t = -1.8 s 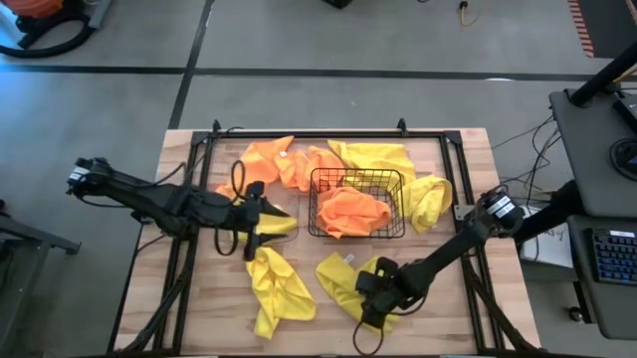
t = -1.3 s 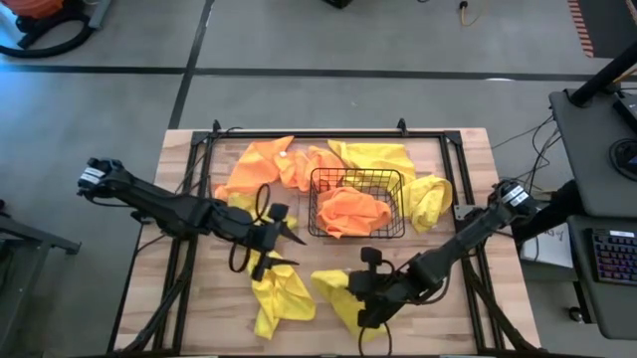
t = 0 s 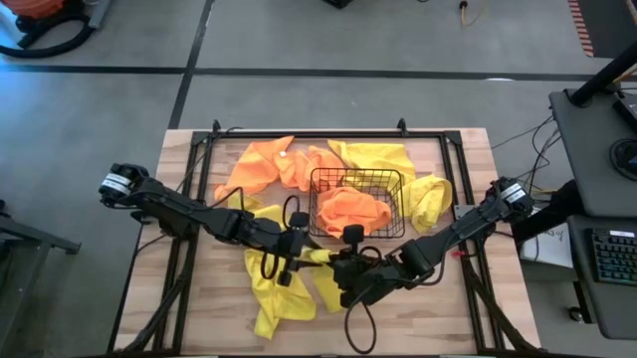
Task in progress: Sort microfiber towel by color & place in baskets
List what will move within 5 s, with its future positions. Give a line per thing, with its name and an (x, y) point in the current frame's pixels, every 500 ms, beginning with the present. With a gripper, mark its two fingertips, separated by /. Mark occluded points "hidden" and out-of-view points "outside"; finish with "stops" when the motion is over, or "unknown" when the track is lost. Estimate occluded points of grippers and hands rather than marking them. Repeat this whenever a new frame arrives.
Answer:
yellow microfiber towel: (327, 276) (324, 274) (312, 245) (282, 220) (265, 202) (262, 202) (263, 214) (265, 218) stops
robot's left gripper: (325, 253)/(322, 264) (324, 254)/(324, 254) (300, 229)/(300, 229) (257, 201)/(257, 201) (239, 166)/(239, 166) (250, 175)/(250, 175) (256, 213)/(256, 213) (266, 208)/(266, 208) (274, 199)/(274, 199) (271, 210)/(271, 210) (277, 221)/(277, 221)
robot's right gripper: (323, 258)/(323, 258) (321, 260)/(321, 256) (326, 259)/(328, 240) (333, 253)/(336, 233) stops

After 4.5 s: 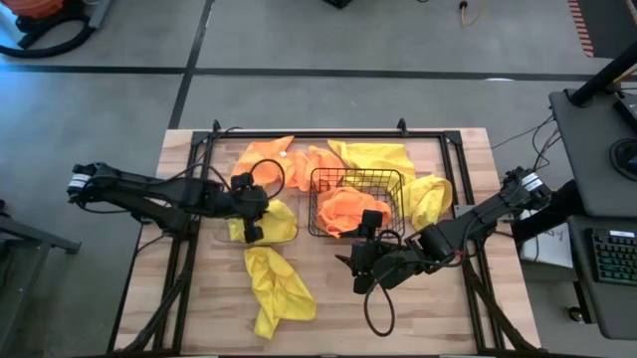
robot's left gripper: (271, 210)/(271, 210) (277, 221)/(277, 221) (278, 216)/(278, 216) (279, 208)/(279, 211) (267, 200)/(269, 212) (271, 208)/(271, 209) (270, 213)/(271, 213) (272, 211)/(272, 211) (274, 204)/(274, 204) (277, 204)/(277, 204) (274, 214)/(274, 214)
robot's right gripper: (336, 254)/(339, 235) (336, 254)/(339, 235) (336, 254)/(339, 235) (336, 254)/(339, 235) (336, 254)/(339, 235) (336, 254)/(339, 235) (337, 254)/(340, 235) (337, 254)/(340, 235) (357, 240)/(364, 222) (398, 220)/(410, 210) (418, 222)/(434, 215)

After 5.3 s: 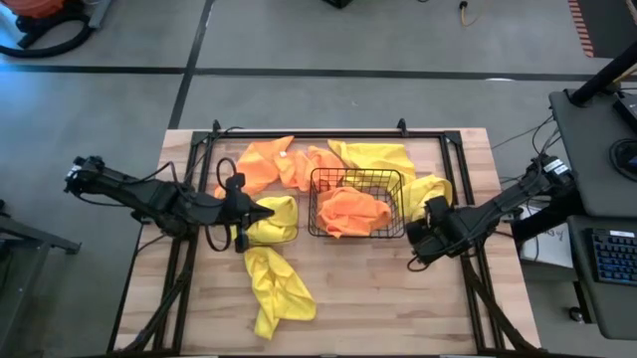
yellow microfiber towel: (427, 200) (427, 200) (427, 200) (425, 199) (424, 198) (420, 193) (410, 163) (373, 148) (319, 186) (294, 198) (277, 201)
robot's left gripper: (274, 212)/(274, 212) (273, 209)/(273, 209) (272, 209)/(272, 209) (272, 209)/(272, 209) (272, 209)/(272, 209) (272, 210)/(272, 210) (282, 214)/(282, 214) (273, 214)/(273, 214) (243, 186)/(243, 186) (243, 182)/(243, 182) (245, 190)/(245, 190)
robot's right gripper: (424, 222)/(439, 218) (429, 229)/(437, 218) (423, 219)/(429, 206) (424, 219)/(431, 207) (421, 216)/(428, 207) (429, 200)/(429, 200) (425, 150)/(425, 150) (394, 124)/(394, 124) (328, 156)/(328, 156) (284, 169)/(284, 169) (264, 172)/(264, 172)

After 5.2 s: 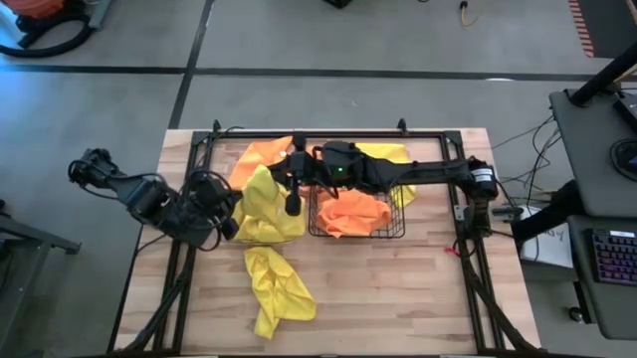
yellow microfiber towel: (271, 202) (258, 193) (246, 197) (254, 203) (257, 210) (260, 213) (262, 215) (262, 216) (261, 214) (262, 210) (263, 209)
robot's left gripper: (245, 193)/(245, 193) (240, 183)/(240, 183) (234, 177)/(234, 177) (240, 182)/(240, 182) (235, 196)/(235, 196) (225, 225)/(226, 228) (246, 221)/(247, 224) (254, 216)/(255, 218) (248, 222)/(249, 224) (242, 223)/(243, 226) (252, 205)/(253, 207)
robot's right gripper: (260, 170)/(260, 170) (257, 159)/(257, 159) (257, 173)/(257, 173) (273, 193)/(273, 193) (277, 204)/(277, 204) (279, 188)/(279, 188) (274, 194)/(274, 194) (270, 199)/(270, 198) (275, 202)/(276, 197) (299, 209)/(300, 196) (313, 214)/(313, 200)

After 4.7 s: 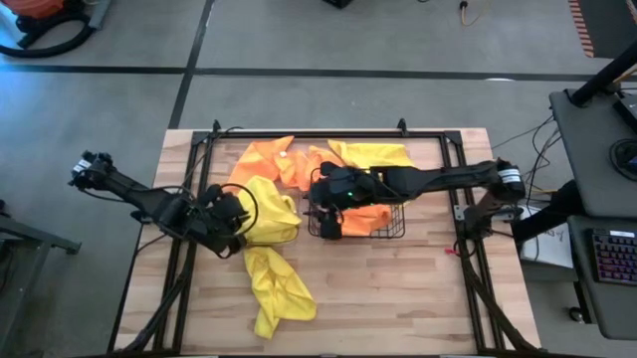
robot's left gripper: (248, 213)/(249, 216) (252, 202)/(254, 204) (249, 220)/(251, 222) (250, 223)/(251, 225) (250, 206)/(251, 209) (246, 178)/(247, 180) (253, 190)/(254, 193) (249, 203)/(250, 205) (248, 209)/(249, 211) stops
robot's right gripper: (304, 212)/(304, 199) (317, 215)/(317, 202) (317, 215)/(318, 203) (317, 213)/(318, 201) (319, 214)/(320, 202) (320, 215)/(320, 203) stops

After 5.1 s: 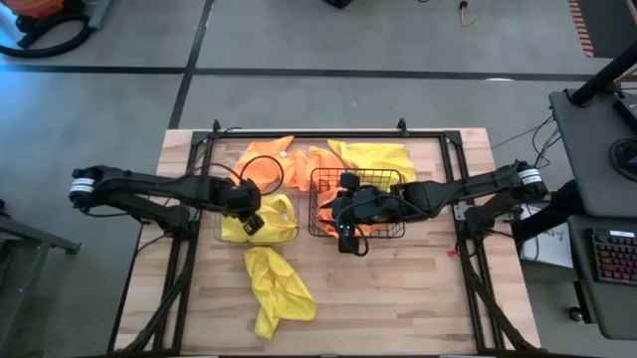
robot's left gripper: (252, 208)/(253, 210) (259, 200)/(261, 202) (264, 234)/(265, 236) (263, 258)/(263, 261) (257, 280)/(257, 283) (261, 276)/(261, 280) (278, 246)/(278, 249) (280, 234)/(281, 236) (280, 230)/(281, 233) (280, 230)/(281, 233) (289, 242)/(290, 245)
robot's right gripper: (320, 219)/(321, 209) (324, 221)/(325, 211) (331, 263)/(332, 253) (339, 299)/(341, 289) (369, 306)/(374, 299) (371, 228)/(375, 223) (341, 148)/(344, 144) (330, 145)/(336, 137) (323, 160)/(332, 148) (322, 158)/(332, 146) (330, 149)/(340, 136)

